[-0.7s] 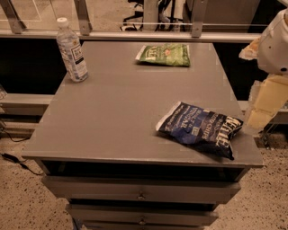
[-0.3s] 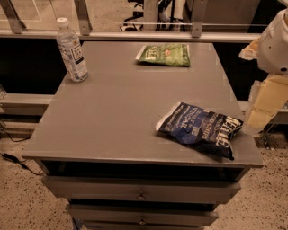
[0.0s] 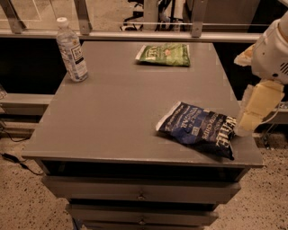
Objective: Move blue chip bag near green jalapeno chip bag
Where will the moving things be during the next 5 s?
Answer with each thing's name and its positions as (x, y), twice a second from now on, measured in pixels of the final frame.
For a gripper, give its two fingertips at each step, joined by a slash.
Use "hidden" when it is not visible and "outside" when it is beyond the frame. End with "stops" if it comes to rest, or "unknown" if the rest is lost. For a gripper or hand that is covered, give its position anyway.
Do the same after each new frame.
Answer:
blue chip bag: (201, 129) (201, 129) (201, 129) (200, 129) (200, 125) (202, 118) (207, 106) (206, 86) (207, 66) (207, 48) (204, 45)
robot gripper: (241, 133)/(235, 62) (221, 142)/(222, 81) (209, 146)/(214, 94) (201, 144)/(206, 106) (199, 130)/(203, 111) (201, 117)/(205, 106) (206, 102)/(210, 93) (206, 84)/(210, 76) (207, 65)/(211, 57) (209, 47)/(212, 41) (205, 44)/(209, 38)

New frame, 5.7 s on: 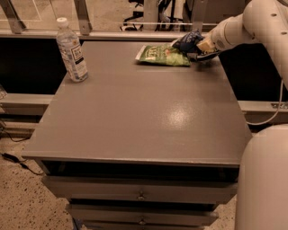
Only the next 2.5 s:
green jalapeno chip bag: (165, 55) (161, 55) (159, 54) stops
robot gripper: (198, 46)/(202, 40) (192, 46)/(196, 41) (188, 51)/(194, 40) (185, 59)/(199, 37) (193, 64)/(216, 33) (201, 66)/(230, 31)

